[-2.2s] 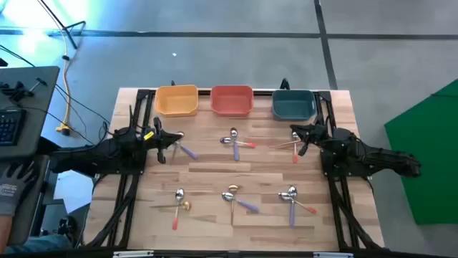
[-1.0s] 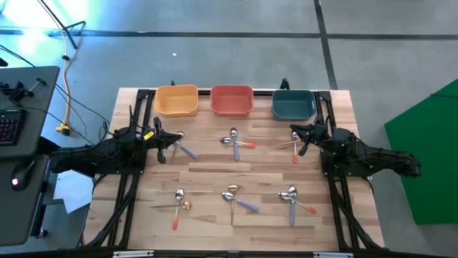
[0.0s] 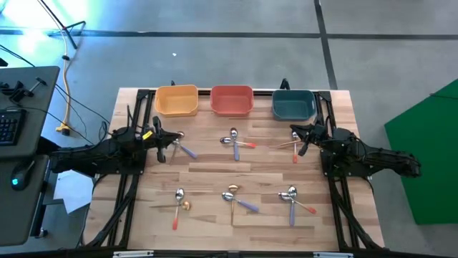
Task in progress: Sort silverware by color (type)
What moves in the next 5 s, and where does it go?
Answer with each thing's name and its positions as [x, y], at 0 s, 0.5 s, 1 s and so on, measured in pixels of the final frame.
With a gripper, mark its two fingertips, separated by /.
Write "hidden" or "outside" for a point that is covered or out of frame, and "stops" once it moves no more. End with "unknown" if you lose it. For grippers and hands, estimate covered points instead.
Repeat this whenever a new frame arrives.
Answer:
thin gold spoon: [292, 143] [292, 143] [292, 143] [292, 143] [292, 143] [292, 143] [292, 143] [292, 143] [292, 143] [294, 142] [274, 127]
robot's right gripper: [291, 125]/[291, 125] [292, 124]/[292, 124] [294, 120]/[294, 120] [295, 121]/[295, 121] [285, 127]/[285, 126] [280, 136]/[282, 132] [285, 145]/[286, 141] [289, 145]/[289, 137] [289, 147]/[289, 143] [289, 146]/[289, 146] [273, 131]/[273, 130]

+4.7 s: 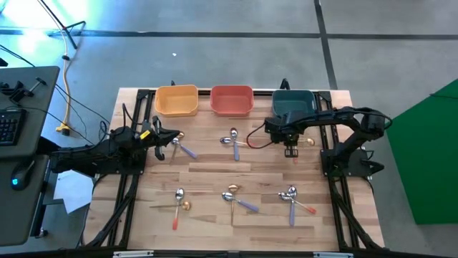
thin gold spoon: [294, 142] [261, 117] [239, 102] [234, 102] [234, 105] stops
robot's left gripper: [180, 132]/[180, 132] [180, 133]/[180, 133] [180, 133]/[180, 133] [180, 133]/[180, 133] [180, 133]/[180, 133] [181, 138]/[181, 138] [182, 141]/[182, 141] [186, 144]/[186, 144] [196, 146]/[196, 146] [202, 154]/[202, 154] [197, 161]/[196, 166]
robot's right gripper: [289, 143]/[289, 142] [258, 118]/[258, 117] [228, 98]/[228, 98] [230, 100]/[230, 100] [230, 103]/[231, 101] [231, 102]/[231, 100] [217, 106]/[217, 106] [246, 114]/[246, 114] [255, 131]/[255, 130] [254, 138]/[255, 134] [255, 139]/[255, 134]

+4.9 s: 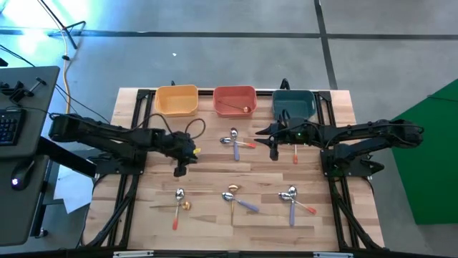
purple-handled spoon: hidden hidden hidden hidden hidden [212, 163] [217, 161] [223, 158] [225, 157] hidden hidden
robot's left gripper: [197, 160]/[197, 163] [195, 153]/[194, 160] [195, 154]/[194, 156] [200, 154]/[200, 154] [207, 154]/[207, 154] [221, 157]/[221, 157] [226, 151]/[226, 151] [226, 150]/[226, 150] [226, 144]/[226, 146] [215, 142]/[215, 146] [215, 142]/[215, 146]
robot's right gripper: [255, 139]/[255, 134] [255, 139]/[255, 134] [255, 139]/[255, 134] [255, 139]/[255, 134] [255, 140]/[256, 135] [255, 140]/[256, 136] [235, 157]/[236, 149] [219, 163]/[219, 155] [220, 159]/[220, 158] [259, 126]/[259, 125] [290, 101]/[290, 100]

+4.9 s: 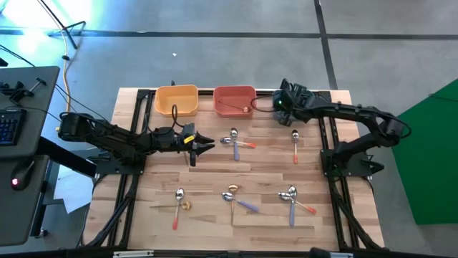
robot's left gripper: [215, 142]/[215, 145] [215, 142]/[215, 146] [214, 143]/[215, 147] [214, 147]/[214, 149] [211, 149]/[212, 149] stops
robot's right gripper: [287, 102]/[287, 101] [290, 103]/[290, 103] [288, 106]/[289, 102] [288, 102]/[288, 102] [259, 126]/[259, 126] [241, 156]/[241, 156] [252, 161]/[252, 161] [280, 187]/[280, 187] [302, 207]/[305, 202] stops

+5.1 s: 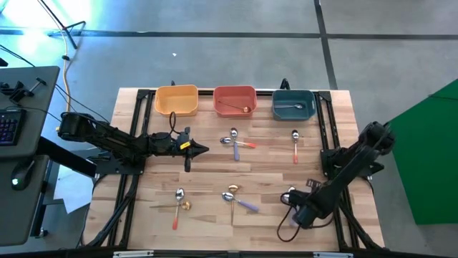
red-handled spoon: [298, 203] [267, 172] [246, 147] [243, 134] stops
robot's left gripper: [209, 150]/[209, 150] [209, 149]/[209, 150] [210, 141]/[210, 146] [231, 131]/[232, 140] [249, 131]/[249, 139] [245, 130]/[245, 136] [243, 122]/[243, 131] [243, 126]/[244, 130] [244, 127]/[243, 133] [244, 127]/[243, 133] [254, 130]/[254, 134]
robot's right gripper: [304, 205]/[305, 205] [280, 178]/[280, 177] [241, 141]/[241, 141] [241, 132]/[241, 132] stops

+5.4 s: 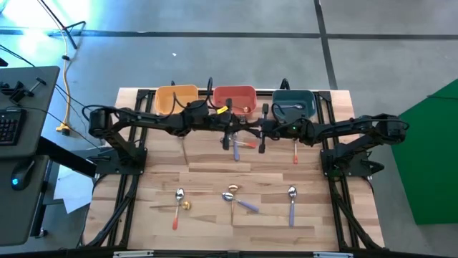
red-handled spoon: [244, 128] hidden hidden hidden hidden [182, 108] stops
red-handled spoon: [238, 143] [238, 143] [238, 143] [238, 143] [238, 143] [238, 143] [238, 143] [238, 143] [238, 143] [242, 141] [248, 139]
robot's left gripper: [252, 127]/[252, 127] [226, 110]/[226, 110] [189, 94]/[189, 94] [182, 103]/[182, 103] [182, 103]/[182, 106] [181, 97]/[182, 100] [201, 120]/[201, 120] [207, 132]/[207, 132] [207, 133]/[207, 133] [207, 135]/[207, 135] [207, 135]/[208, 139]
robot's right gripper: [241, 125]/[241, 125] [245, 115]/[247, 111] [246, 115]/[246, 114] [245, 115]/[245, 115] [245, 116]/[246, 115] [245, 118]/[247, 113] [250, 140]/[251, 134] [252, 151]/[253, 144] [246, 144]/[248, 135] [246, 145]/[248, 139] [245, 141]/[245, 141]

